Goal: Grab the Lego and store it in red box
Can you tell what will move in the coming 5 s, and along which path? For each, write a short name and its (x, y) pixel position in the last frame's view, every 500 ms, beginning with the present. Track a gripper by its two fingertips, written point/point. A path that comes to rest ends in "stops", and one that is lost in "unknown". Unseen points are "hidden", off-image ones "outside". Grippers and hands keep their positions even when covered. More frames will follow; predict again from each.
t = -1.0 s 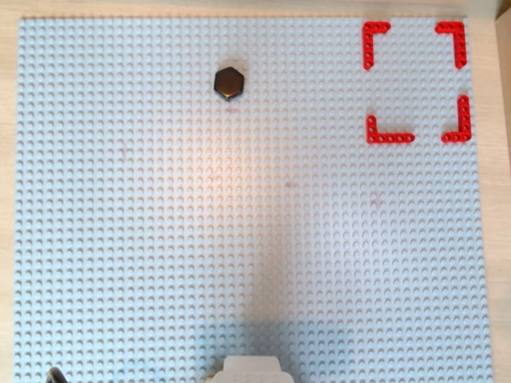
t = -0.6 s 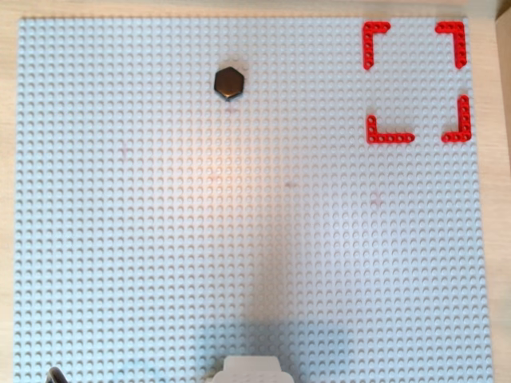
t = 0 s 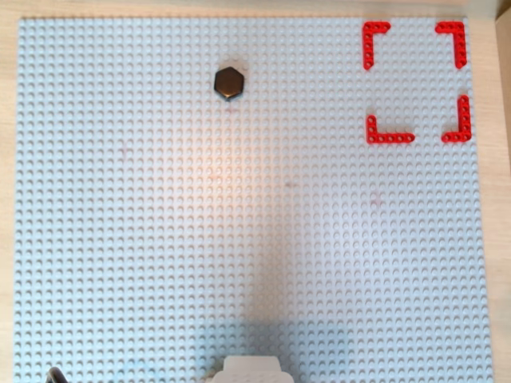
white robot gripper: outside outside outside outside outside outside outside (159, 129)/(183, 121) (200, 84)/(228, 77) (208, 89)/(239, 83) (212, 97)/(244, 90)

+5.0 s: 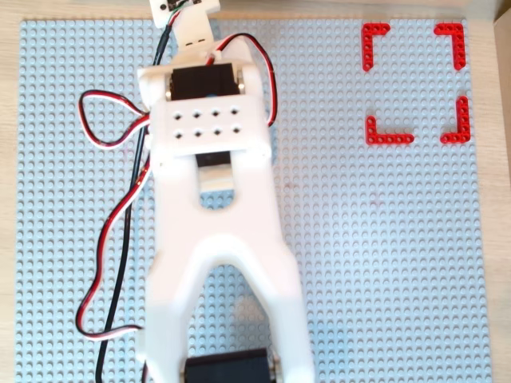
white robot gripper: (212, 97)/(244, 90) (214, 93)/(246, 86) (215, 87)/(243, 82) (218, 86)/(244, 81) (303, 69)/(335, 70) (375, 86)/(404, 94) (397, 97)/(426, 108) (409, 81)/(441, 94) (305, 201)/(338, 207) outside outside

